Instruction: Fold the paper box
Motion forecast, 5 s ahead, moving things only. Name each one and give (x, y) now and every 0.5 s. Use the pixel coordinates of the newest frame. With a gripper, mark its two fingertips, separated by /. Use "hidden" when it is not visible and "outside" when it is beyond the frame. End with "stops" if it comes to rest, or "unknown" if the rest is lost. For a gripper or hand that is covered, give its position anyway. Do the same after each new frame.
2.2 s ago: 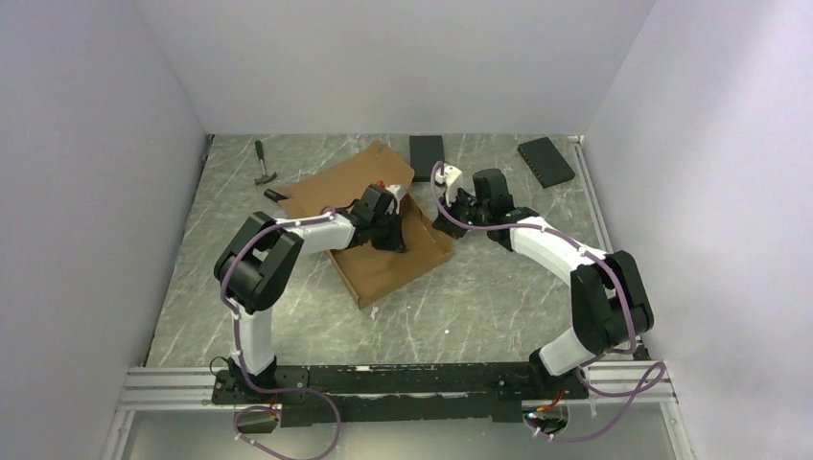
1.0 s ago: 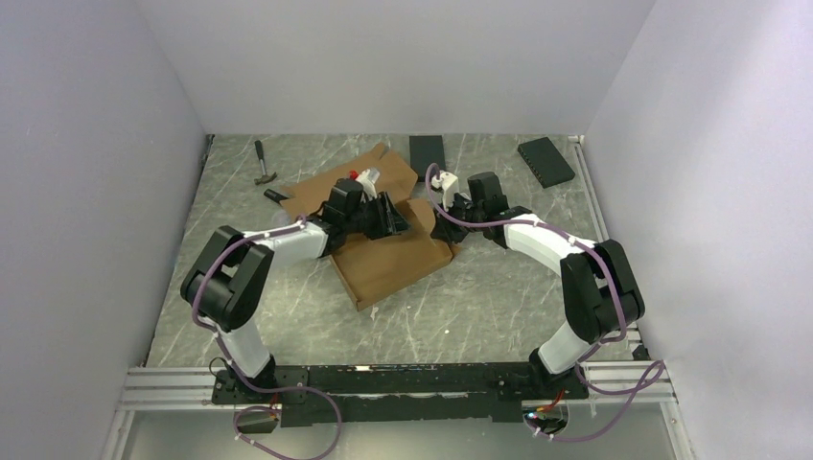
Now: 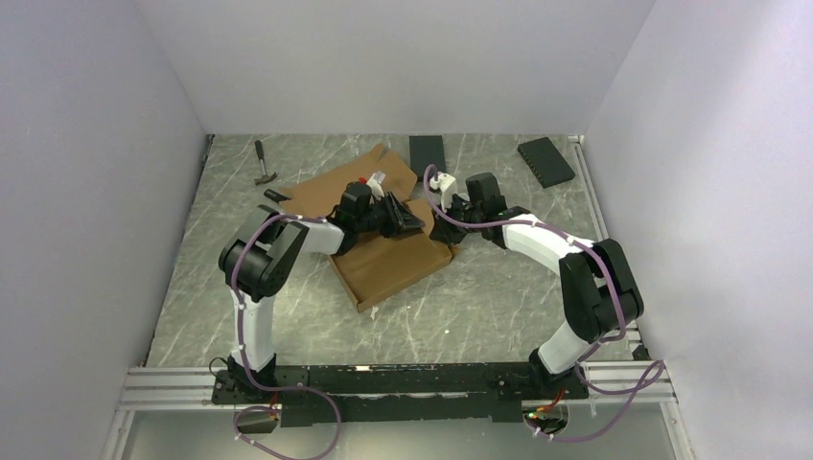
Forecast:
robot's left gripper: (420, 226)/(423, 223) (420, 221)/(420, 221) (417, 221)/(417, 221) (416, 223)/(416, 223) (415, 226)/(416, 224) (410, 228)/(417, 221) (407, 225)/(415, 218) (399, 225)/(410, 217) (412, 216)/(423, 208) (422, 212)/(424, 211) (421, 212)/(422, 211)
robot's right gripper: (430, 237)/(432, 234) (429, 241)/(436, 233) (438, 232)/(456, 221) (435, 242)/(452, 234) (434, 242)/(449, 236) stops

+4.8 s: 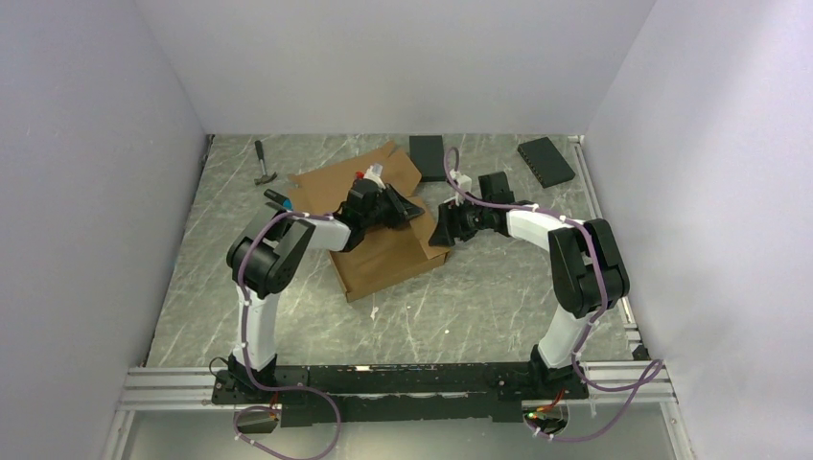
robot's left gripper: (422, 212)/(422, 211) (420, 213)/(422, 212) (417, 215)/(423, 210) (403, 226)/(412, 220) (394, 222)/(404, 217) (355, 236)/(378, 231) (316, 280)/(337, 266) (305, 248)/(317, 227) (306, 226)/(312, 217) (310, 219)/(310, 219) (314, 210)/(314, 210)
robot's right gripper: (430, 242)/(443, 235) (430, 239)/(443, 233) (429, 240)/(440, 234) (434, 238)/(442, 234) (439, 234)/(440, 233) stops

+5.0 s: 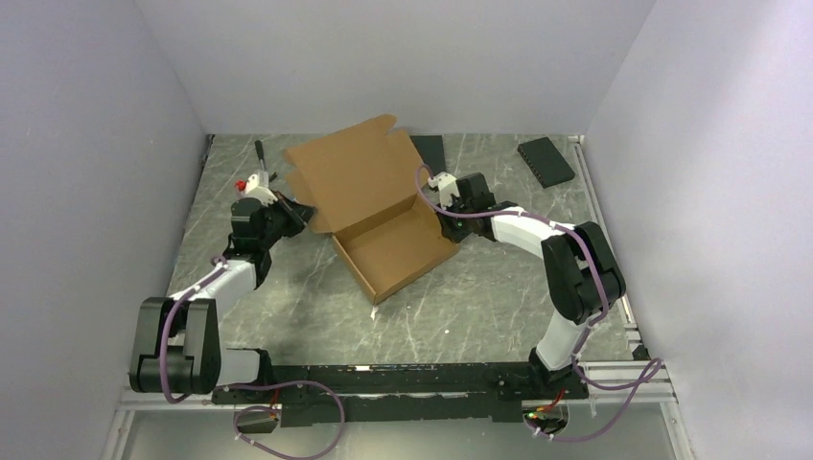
brown cardboard box: (373, 207) (389, 215) (390, 218) (389, 217) (388, 215) (390, 215) (393, 217) (401, 218) (409, 220) stops
robot's left gripper: (315, 208)/(315, 208) (332, 214)/(332, 214) (331, 219)/(331, 219) (327, 220)/(327, 220) (329, 223)/(329, 223) (333, 224)/(333, 224) (334, 223)/(334, 223) (341, 217)/(341, 217) (350, 217)/(350, 217) stops
robot's right gripper: (442, 234)/(446, 231) (442, 234)/(447, 231) (436, 243)/(445, 234) (437, 249)/(445, 240) (442, 234)/(443, 233) (439, 241)/(448, 231) (445, 231)/(463, 213) (466, 215)/(485, 192) (469, 208)/(489, 184) (464, 196)/(479, 182) (467, 184)/(468, 183)

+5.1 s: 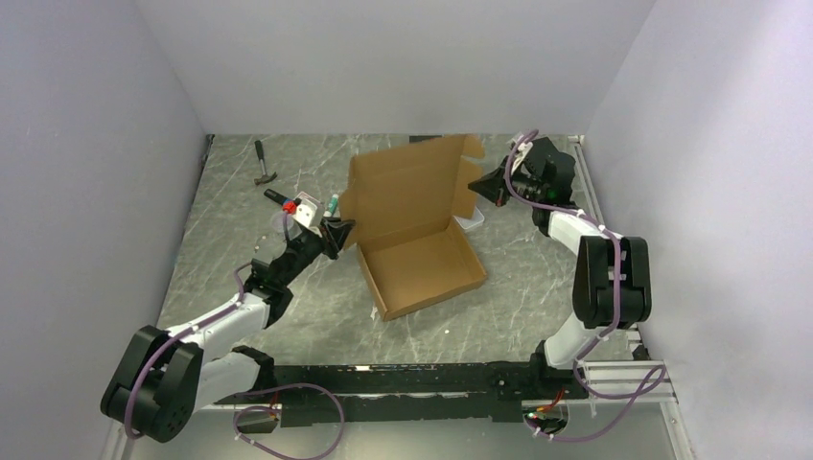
brown cardboard box: (413, 225) (419, 222) (426, 219) (434, 215) (438, 208) (437, 203) (433, 201) stops
small round translucent container: (283, 225) (283, 225) (283, 225) (283, 225) (283, 225) (283, 225) (282, 225) (281, 226) (311, 228) (363, 231) (388, 226)
robot's left gripper: (351, 218)/(354, 220) (330, 208)/(358, 221) (331, 187)/(359, 195) (317, 198)/(343, 196) (279, 213)/(310, 199) (269, 230)/(300, 214) (269, 238)/(293, 221) (271, 234)/(290, 220) (275, 227)/(292, 214) (348, 231)/(364, 227) (383, 223)/(403, 222)
robot's right gripper: (468, 184)/(468, 184) (480, 184)/(480, 184) (484, 190)/(484, 190) (500, 190)/(500, 190) (507, 187)/(507, 187) (506, 186)/(507, 186) (503, 188)/(503, 188) stops

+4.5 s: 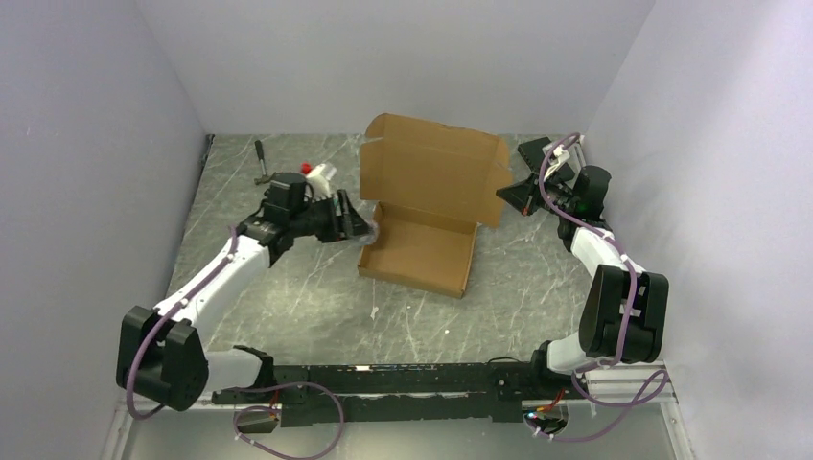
small round translucent container: (367, 231) (390, 225) stops
green and white glue stick: hidden hidden hidden hidden hidden hidden (332, 207) (332, 207) (331, 207) (329, 210) (324, 228)
robot's left gripper: (355, 232)/(371, 229) (385, 223)/(405, 222) (384, 227)/(405, 228) (382, 224)/(403, 226) (379, 218)/(403, 223) (370, 215)/(400, 221) (311, 220)/(340, 211) (315, 206)/(340, 202) (323, 209)/(338, 208) (332, 211)/(333, 211) (323, 238)/(323, 237)

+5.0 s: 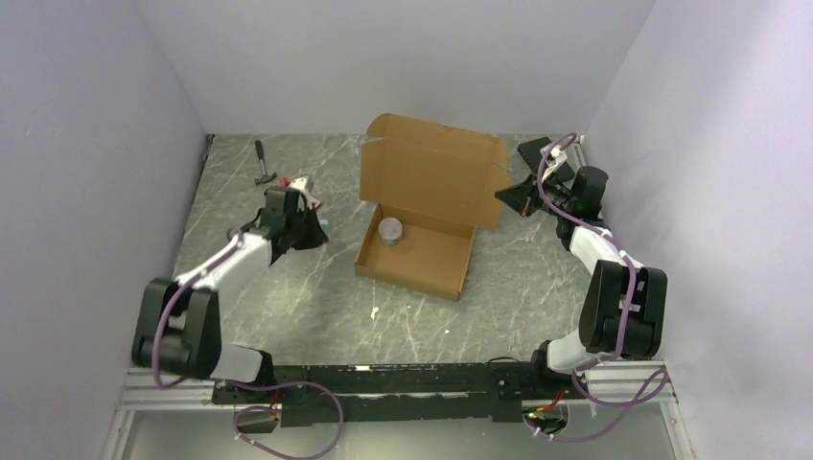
green and white glue stick: (324, 230) (359, 245) (384, 245) (385, 255) (382, 258) (376, 257) stops
robot's left gripper: (325, 239)/(325, 239) (360, 248)/(360, 248) (386, 247)/(386, 247) (378, 252)/(387, 253) (364, 243)/(386, 245) (317, 231)/(349, 221) (304, 218)/(333, 200) (297, 214)/(317, 199) (297, 214)/(318, 199) (298, 210)/(317, 198) (302, 208)/(312, 202)

